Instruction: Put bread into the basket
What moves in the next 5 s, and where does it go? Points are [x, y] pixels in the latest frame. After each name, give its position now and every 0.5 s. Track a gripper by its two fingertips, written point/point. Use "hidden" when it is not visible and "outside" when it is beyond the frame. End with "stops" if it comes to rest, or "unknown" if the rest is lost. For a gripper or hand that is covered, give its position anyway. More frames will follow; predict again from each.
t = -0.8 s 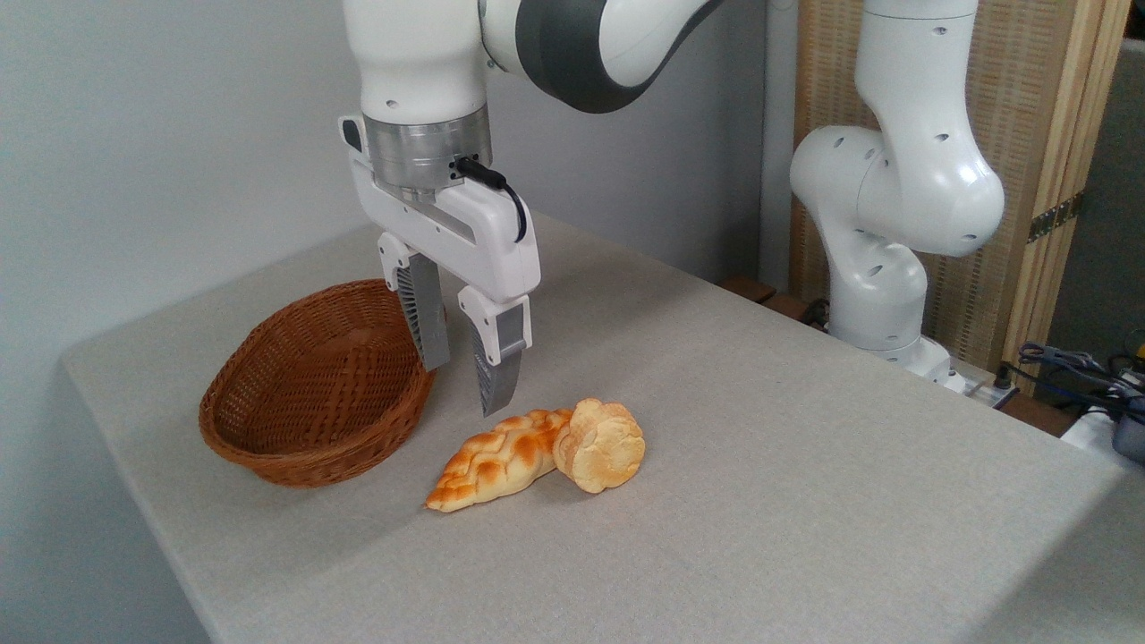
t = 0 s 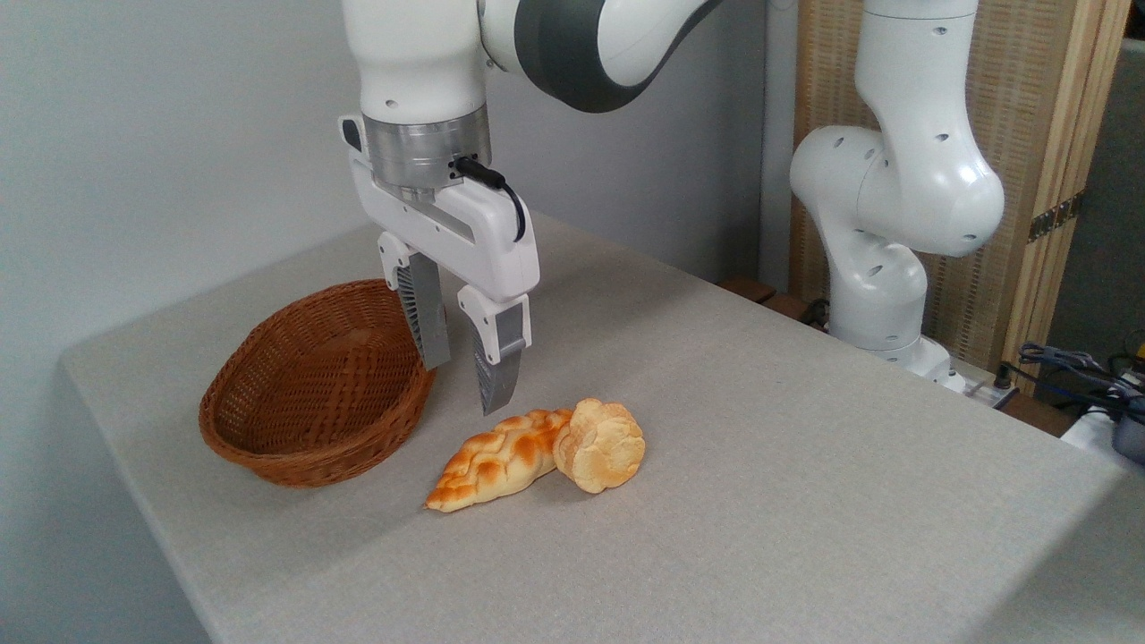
round bread roll: [599, 445] [599, 445] [599, 445] [599, 445] [599, 445] [554, 423] [440, 367] [354, 348] [318, 378] [308, 386] [309, 386]
robot gripper: [435, 367]/[494, 411] [449, 365]/[508, 410] [533, 401]/[583, 442] [585, 424]/[628, 462] [591, 430]/[626, 461] [550, 410]/[579, 437] [440, 353]/[467, 381] [355, 333]/[380, 363] [318, 353]/[350, 388] [309, 344]/[353, 385] [315, 334]/[365, 374]

